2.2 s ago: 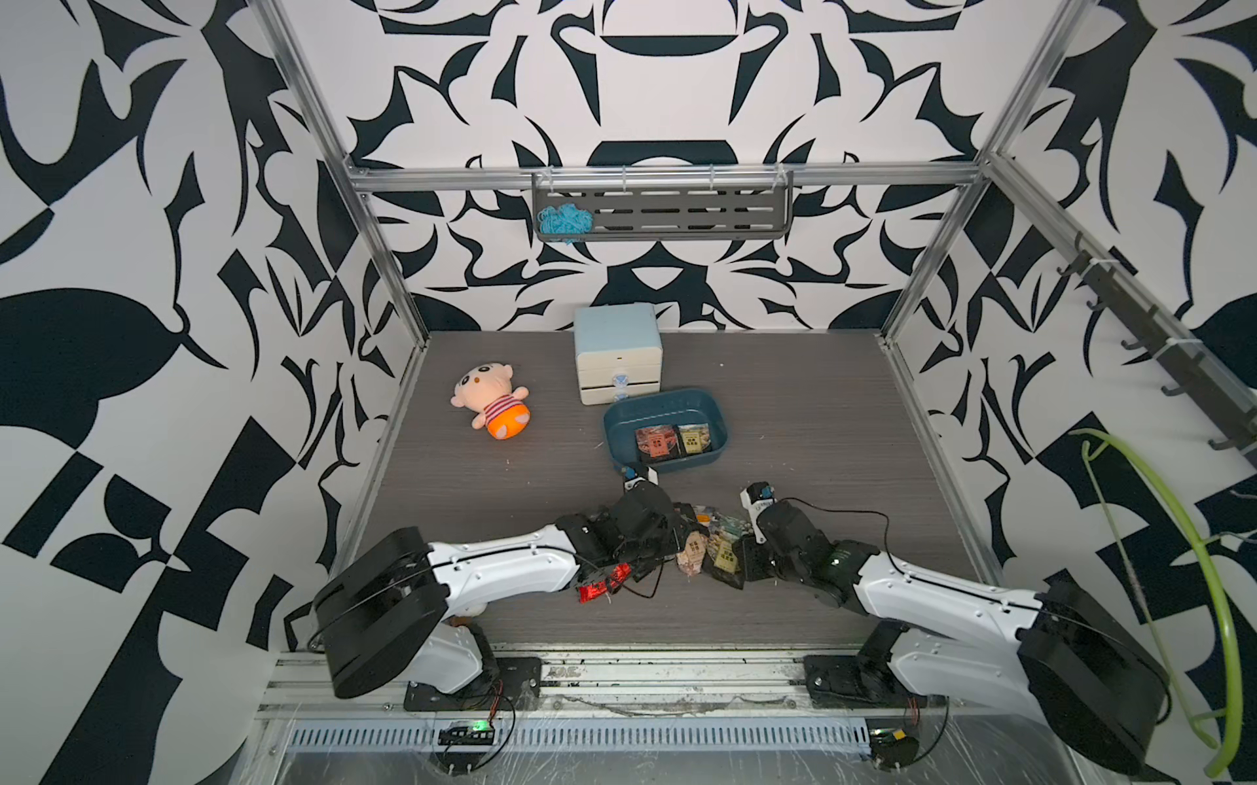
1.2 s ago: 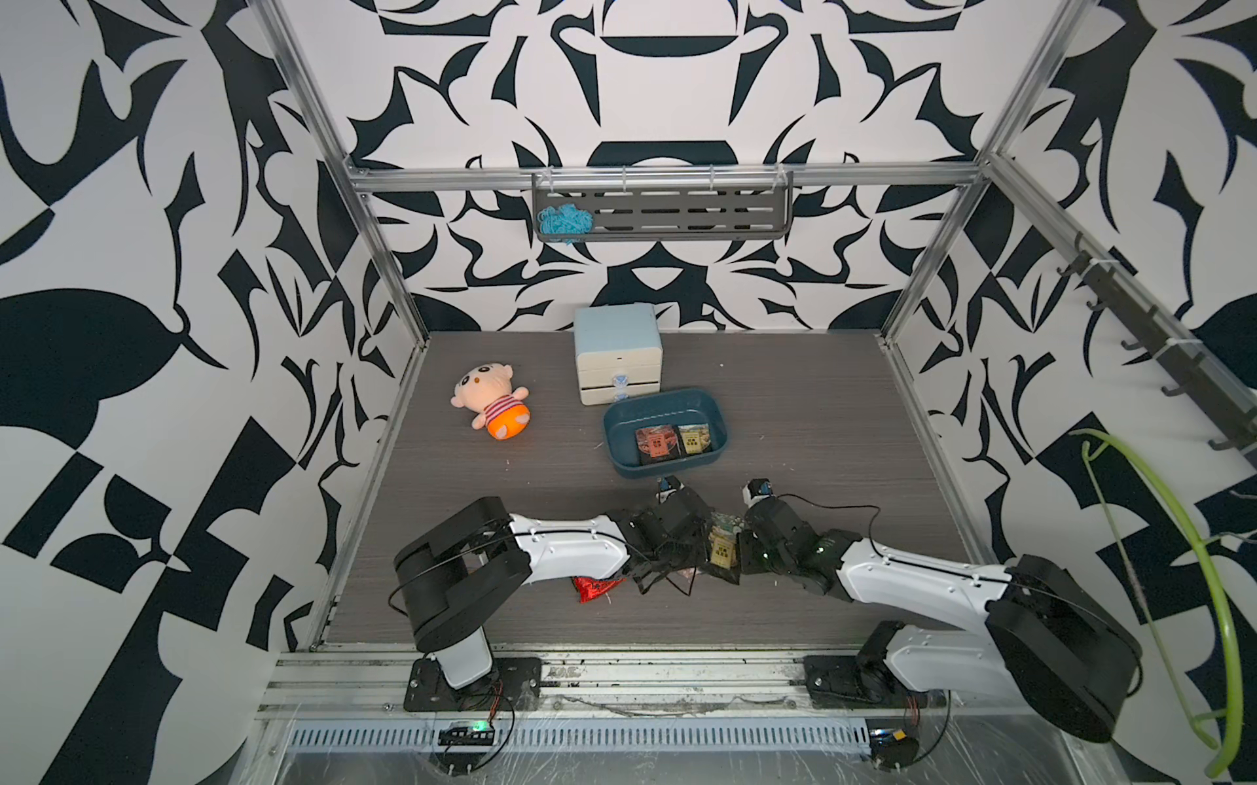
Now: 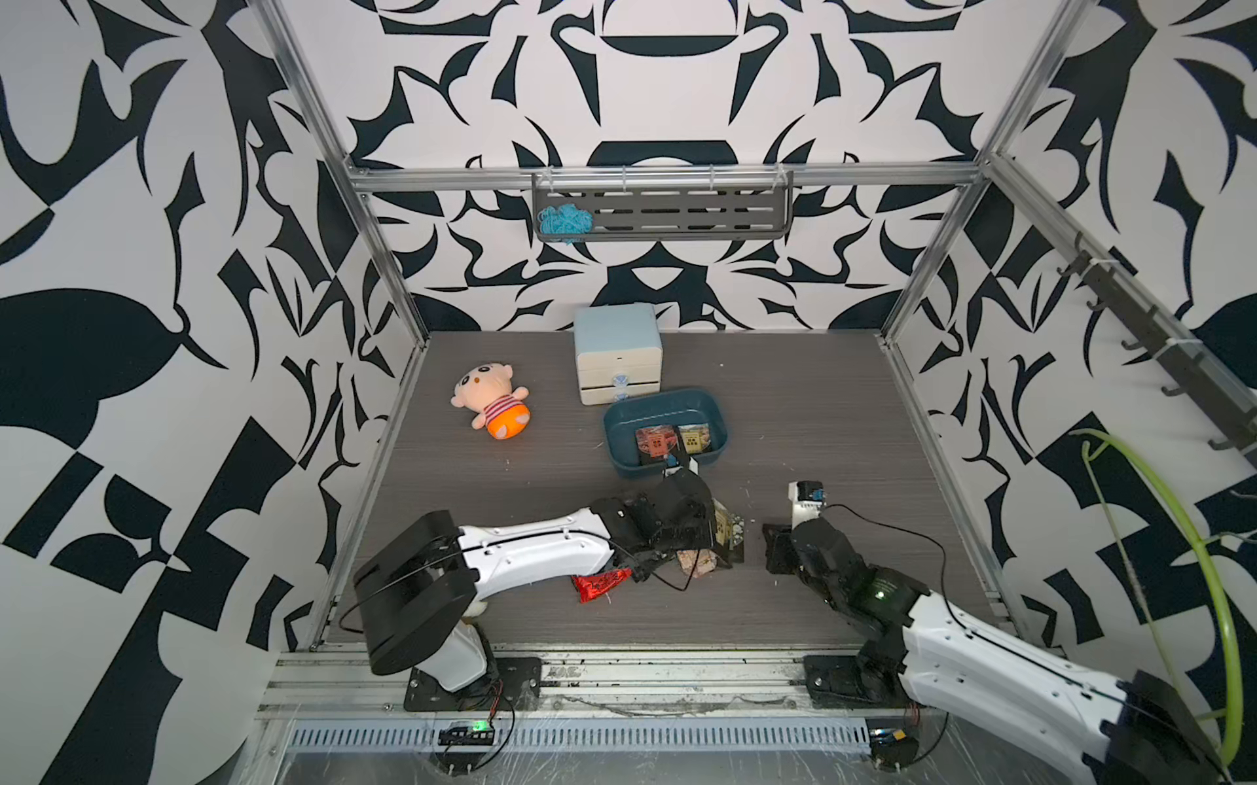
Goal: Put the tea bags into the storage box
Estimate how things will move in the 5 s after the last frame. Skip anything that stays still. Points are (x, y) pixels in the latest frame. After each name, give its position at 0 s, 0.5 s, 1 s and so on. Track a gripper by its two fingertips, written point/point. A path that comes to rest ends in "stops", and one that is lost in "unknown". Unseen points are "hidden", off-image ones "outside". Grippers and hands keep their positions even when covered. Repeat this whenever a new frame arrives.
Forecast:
black tea bag with yellow label: (725, 532) hidden hidden hidden (638, 446) stops
left gripper: (715, 532)/(715, 524) (690, 477)/(692, 469) (674, 444)/(677, 437) (660, 446)/(666, 436) (633, 458)/(642, 440) (618, 524)/(626, 502) (639, 554)/(644, 533) (661, 570)/(663, 549) (674, 568)/(675, 547) (683, 566)/(681, 546) (688, 559)/(688, 548)
right gripper: (770, 567)/(766, 530) (775, 571)/(771, 531) (776, 573)/(773, 533) (773, 573)/(771, 533) (772, 573)/(769, 532) (772, 573)/(768, 530) (750, 572)/(743, 534) (726, 572)/(717, 539) (715, 572)/(710, 544) stops

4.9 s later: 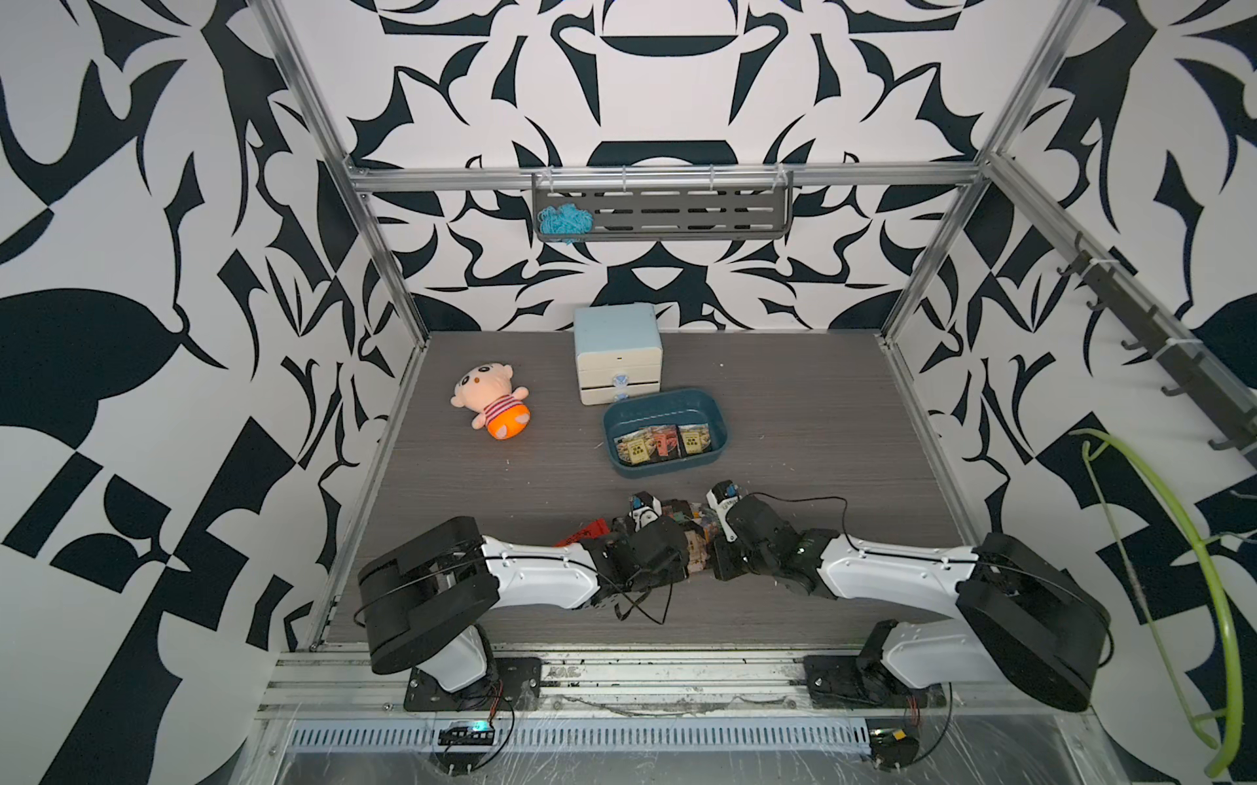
beige tea bag: (693, 549) (689, 546) (668, 514) (648, 469) hidden (642, 451) (632, 452) stops
left gripper: (687, 559)/(687, 548) (691, 555)/(691, 548) (665, 528)/(662, 520) (651, 475)/(647, 469) (660, 439)/(659, 431) (646, 446)/(650, 435) (620, 461)/(629, 445) (599, 492)/(605, 473) (607, 538)/(612, 517) (623, 546)/(626, 523) (637, 549)/(638, 526)
right gripper: (713, 571)/(709, 542) (717, 569)/(713, 540) (747, 567)/(741, 526) (755, 566)/(747, 522) (758, 568)/(750, 523) (755, 572)/(748, 528) (753, 573)/(747, 530) (743, 569)/(735, 526) (721, 558)/(712, 518) (698, 549)/(687, 515) (683, 549)/(673, 521)

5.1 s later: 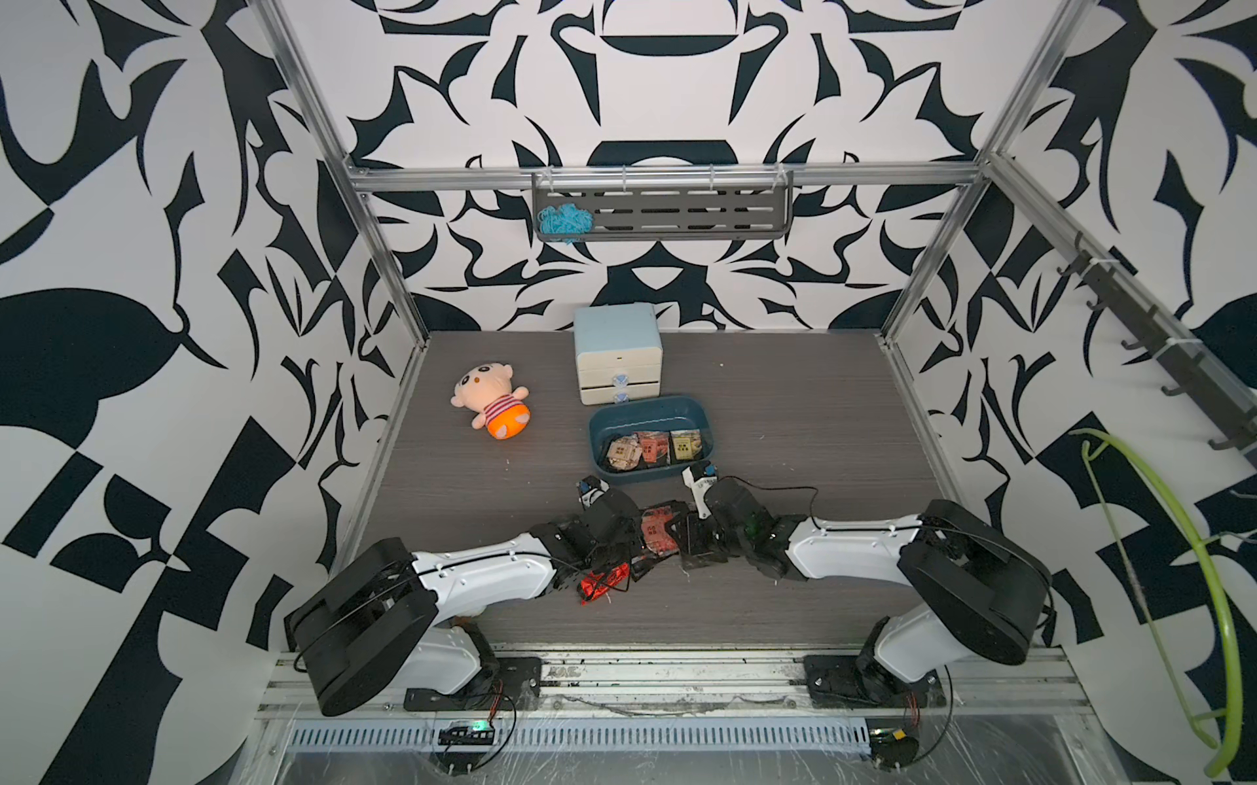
black tea bag with red label: (658, 530) (658, 528) (661, 526) (674, 518) (695, 507) (694, 493) (675, 471) (654, 445) stops
left gripper: (640, 549)/(640, 526) (643, 545)/(645, 524) (649, 536)/(651, 521) (658, 522)/(660, 507) (664, 509)/(669, 491) (651, 486)/(655, 462) (621, 464)/(625, 439) (589, 449)/(593, 426) (604, 450)/(608, 426) (627, 464)/(634, 443) (647, 481)/(659, 464)
right gripper: (680, 549)/(670, 522) (673, 543)/(661, 525) (670, 535)/(662, 524) (684, 529)/(676, 519) (708, 519)/(700, 509) (708, 504)/(702, 494) (687, 480)/(682, 469) (664, 451)/(660, 440) (673, 445)/(668, 422) (698, 470)/(694, 440) (726, 521)/(722, 489)

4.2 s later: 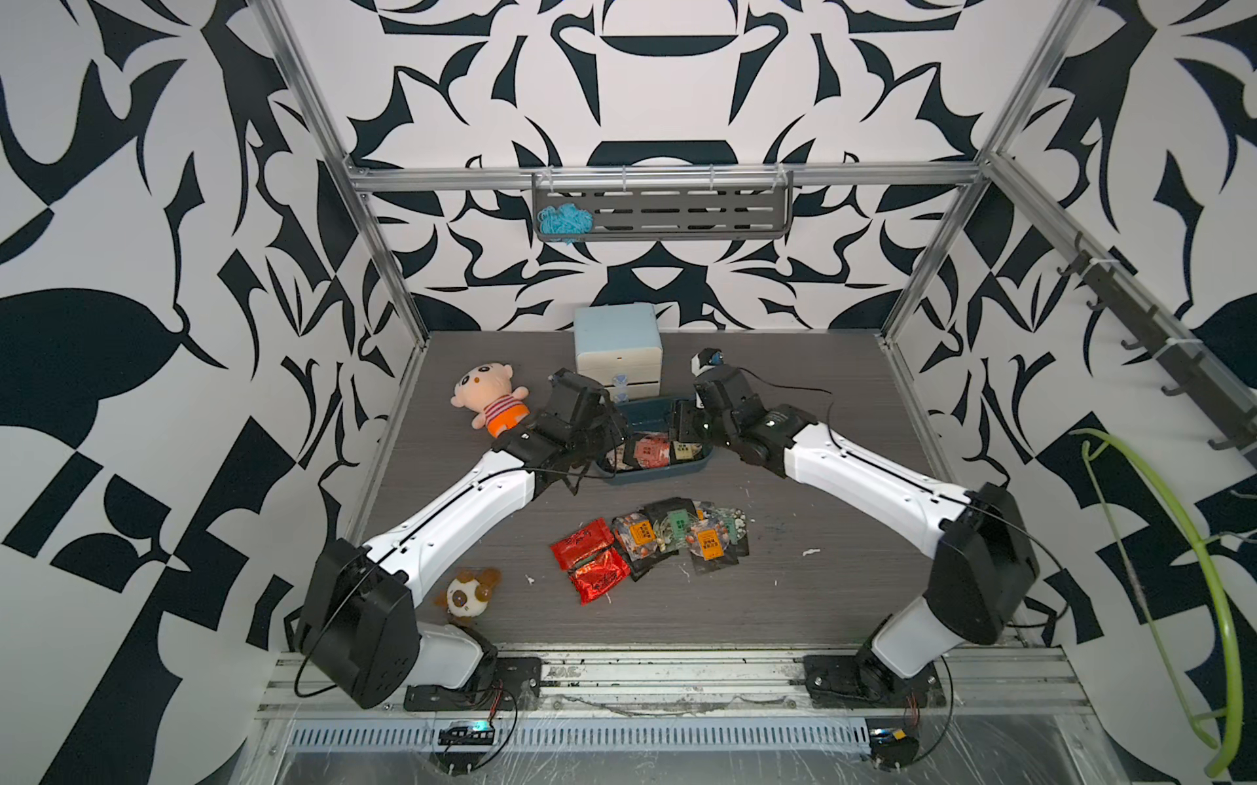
left gripper: (615, 453)/(619, 430) (635, 471)/(644, 451) (656, 488)/(669, 472) (676, 526)/(695, 514) (675, 539)/(695, 529) stops
right gripper: (682, 440)/(678, 410) (709, 490)/(705, 459) (737, 541)/(733, 508) (738, 560)/(734, 528) (731, 554)/(727, 528) (724, 553)/(720, 534) (721, 551)/(717, 536) (721, 551)/(717, 538) (717, 549)/(713, 540) (719, 549)/(715, 540) (727, 546)/(723, 538)

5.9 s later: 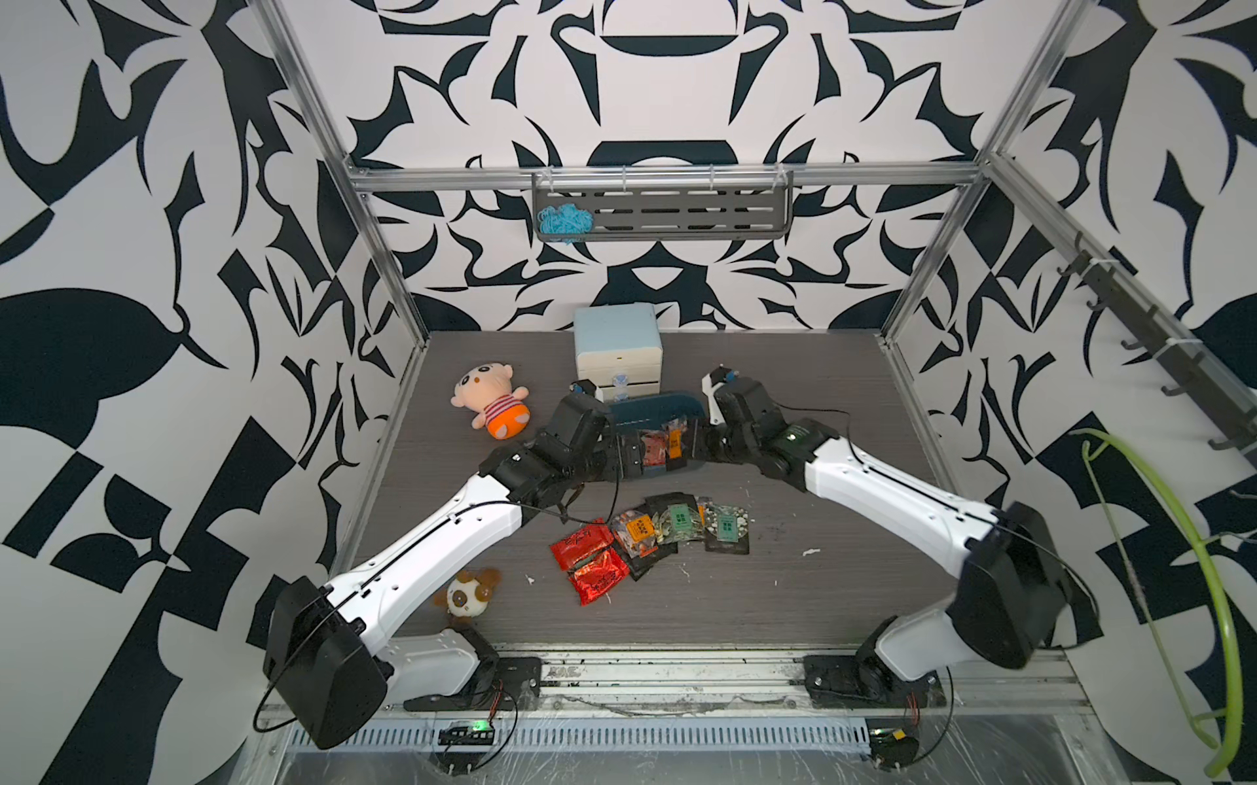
tea bag with orange label: (676, 442) (642, 432) (641, 438) (640, 442) (640, 442) hidden (638, 440) stops
left gripper: (634, 469)/(636, 444) (642, 471)/(644, 445) (642, 471)/(644, 445) (642, 471)/(644, 445) (650, 483)/(656, 461) (676, 514)/(694, 502) (695, 528)/(713, 515) (704, 530)/(720, 516) (710, 529)/(723, 516) (713, 527)/(723, 518) (716, 506)/(722, 498)
right gripper: (695, 444)/(693, 434) (654, 438)/(650, 420) (704, 454)/(698, 427) (746, 489)/(739, 457) (761, 538)/(752, 509) (750, 538)/(741, 512) (748, 540)/(744, 512) (748, 540)/(744, 512) (749, 539)/(745, 512) (750, 538)/(746, 509) (763, 539)/(756, 506)

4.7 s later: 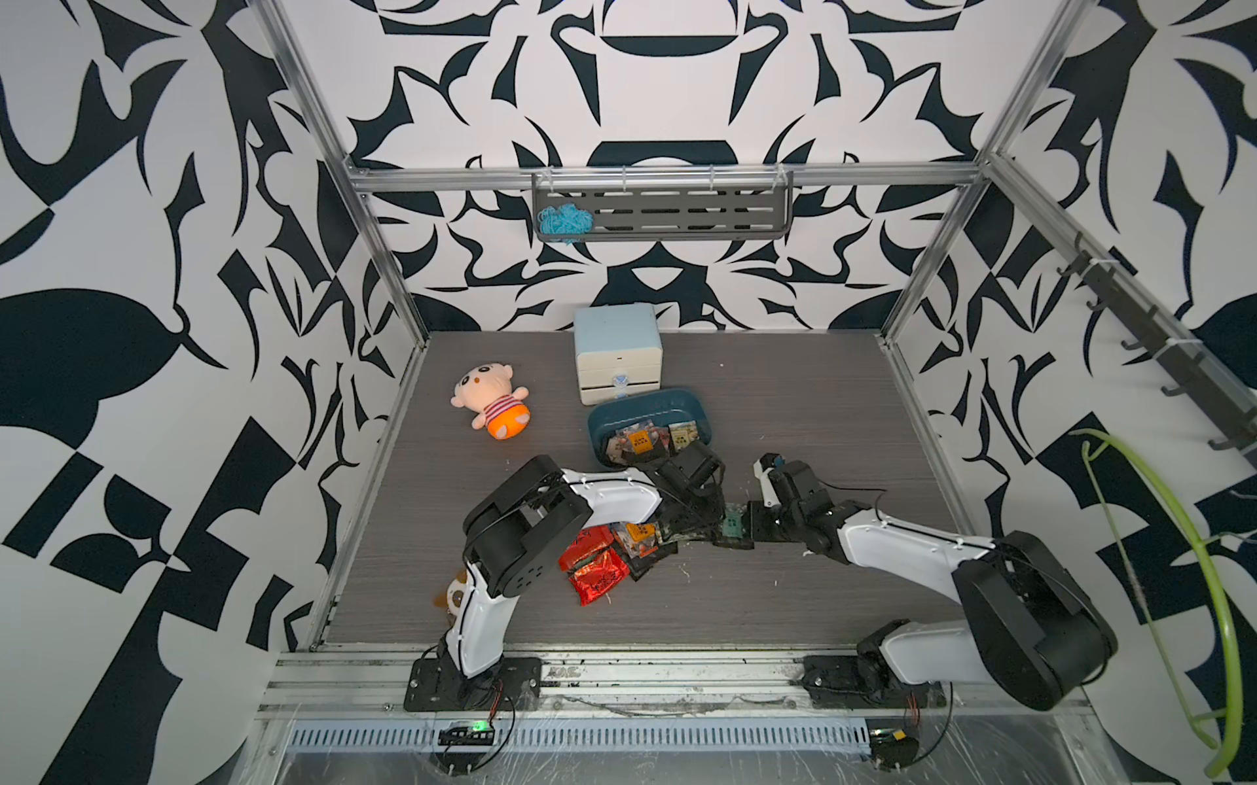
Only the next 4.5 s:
tea bag with teal label: (733, 524) (729, 500) (678, 453) (646, 432) stops
left gripper: (715, 526)/(723, 518) (717, 493)/(721, 485) (670, 451)/(674, 444) (638, 432)/(644, 426) (636, 437)/(646, 430) (625, 443)/(636, 428) (619, 462)/(630, 442) (636, 499)/(647, 480) (648, 518)/(661, 503) (657, 531)/(671, 517)
right gripper: (750, 538)/(746, 508) (772, 540)/(762, 504) (782, 542)/(774, 502) (780, 544)/(772, 506) (780, 544)/(772, 506) (777, 545)/(768, 507) (769, 547)/(757, 511) (746, 548)/(733, 515) (724, 545)/(712, 517) (709, 541)/(698, 517)

